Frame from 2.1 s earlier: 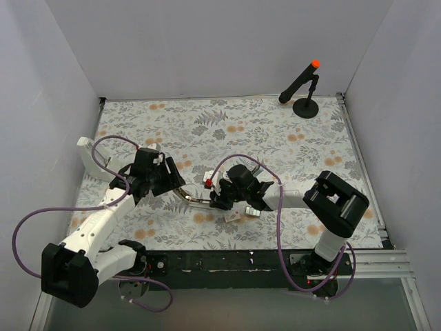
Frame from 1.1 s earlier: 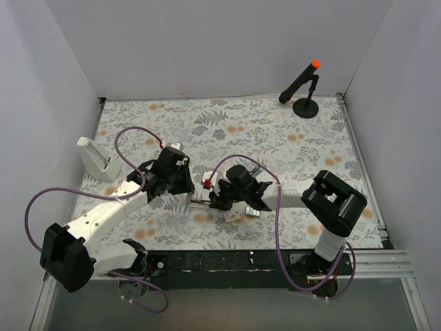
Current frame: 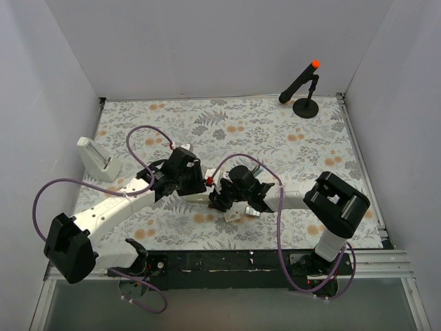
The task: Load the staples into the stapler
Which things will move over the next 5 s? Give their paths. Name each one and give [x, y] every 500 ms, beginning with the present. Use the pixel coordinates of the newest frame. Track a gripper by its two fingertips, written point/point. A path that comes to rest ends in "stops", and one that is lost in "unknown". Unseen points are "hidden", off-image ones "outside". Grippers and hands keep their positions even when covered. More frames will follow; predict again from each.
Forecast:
beige stapler: [200, 200] [200, 200] [200, 200] [200, 200] [200, 200] [200, 200] [200, 200] [200, 200] [191, 193] [179, 184] [173, 181]
robot's left gripper: [195, 190]/[205, 188] [162, 179]/[186, 172] [142, 178]/[167, 170] [141, 177]/[166, 169] [143, 177]/[167, 170] [144, 178]/[168, 171] [144, 177]/[169, 170] [145, 176]/[169, 169] [144, 177]/[168, 169] [141, 174]/[166, 168] [177, 157]/[202, 165]
robot's right gripper: [208, 205]/[211, 197] [213, 202]/[216, 192] [207, 199]/[211, 188] [207, 203]/[210, 193] [207, 202]/[209, 196] [208, 203]/[210, 198] [207, 201]/[209, 196] [207, 205]/[211, 195] [204, 201]/[207, 195] [179, 188]/[184, 179] [229, 156]/[241, 148]

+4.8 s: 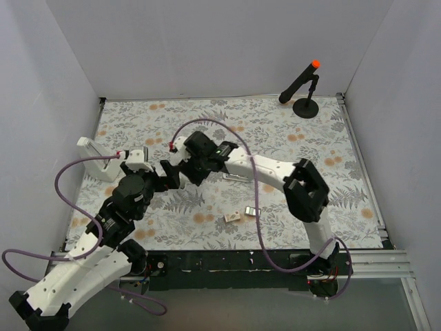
light blue stapler: [245, 174] [245, 174] [245, 174] [245, 174] [242, 174] [232, 180] [222, 181] stops
robot's left gripper: [153, 166]/[179, 165] [213, 156]/[229, 175] [228, 168]/[235, 187] [229, 170]/[234, 184] [229, 176]/[232, 182] [220, 194]/[226, 197] [213, 198]/[219, 199] [211, 198]/[225, 199] [211, 189]/[233, 189] [243, 198]/[257, 200] [249, 208]/[253, 209]
robot's right gripper: [192, 180]/[200, 169] [264, 160]/[279, 154] [283, 167]/[299, 162] [285, 170]/[301, 164] [284, 171]/[300, 166] [281, 177]/[296, 173] [276, 180]/[290, 176] [274, 182]/[289, 178] [275, 185]/[290, 182] [285, 186]/[299, 185] [291, 186]/[305, 186]

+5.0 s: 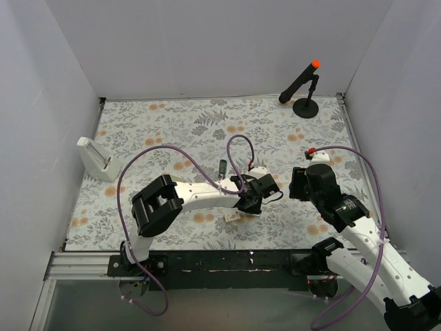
robot's left gripper: [248, 208]/[253, 209] [248, 209]/[253, 210] [248, 210]/[254, 211] [246, 208]/[249, 209] [247, 206]/[250, 207] [242, 194]/[245, 195] [217, 187]/[220, 188] [217, 188]/[220, 189] [216, 191]/[219, 191] stops
robot's right gripper: [291, 185]/[305, 185] [291, 187]/[305, 187] [291, 188]/[305, 188] [291, 188]/[305, 188] [291, 188]/[305, 188] [291, 186]/[304, 186] [288, 186]/[302, 185] [286, 182]/[300, 181] stops

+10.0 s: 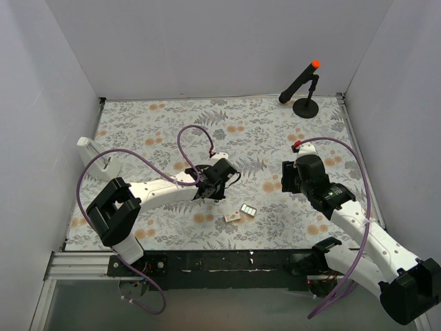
robot's left gripper: [215, 193]/[218, 193] [216, 193]/[218, 193] [215, 193]/[218, 194] [215, 194]/[218, 194] [215, 194]/[218, 194] [214, 194]/[221, 195] [208, 187]/[223, 189] [197, 193]/[217, 197] [207, 193]/[223, 198] [212, 198]/[221, 201] [214, 200]/[218, 201]
robot's right gripper: [282, 180]/[296, 179] [282, 179]/[295, 177] [282, 179]/[295, 177] [282, 179]/[295, 178] [282, 179]/[295, 178] [282, 179]/[295, 178] [266, 177]/[278, 173] [235, 157]/[243, 152] [222, 162]/[229, 158] stops

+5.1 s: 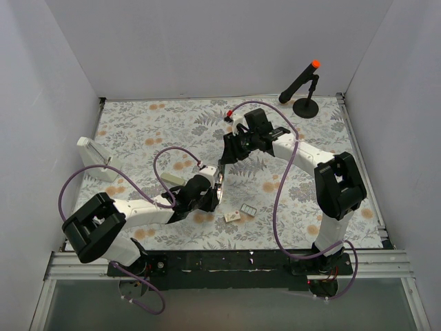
robot's left gripper: [215, 200]/[218, 201] [215, 200]/[218, 201] [215, 200]/[218, 201] [215, 200]/[218, 201] [214, 199]/[217, 200] [213, 199]/[217, 200] [204, 191]/[223, 194] [211, 188]/[227, 190] [214, 193]/[220, 194] [214, 195]/[220, 196] [212, 192]/[219, 192]
robot's right gripper: [221, 162]/[226, 159] [225, 169]/[228, 167] [220, 155]/[226, 151] [218, 160]/[222, 157] [219, 173]/[222, 170] [224, 187]/[227, 184] [229, 175]/[236, 170] [255, 170]/[269, 167] [260, 172]/[275, 169] [263, 174]/[277, 172] [263, 175]/[277, 173]

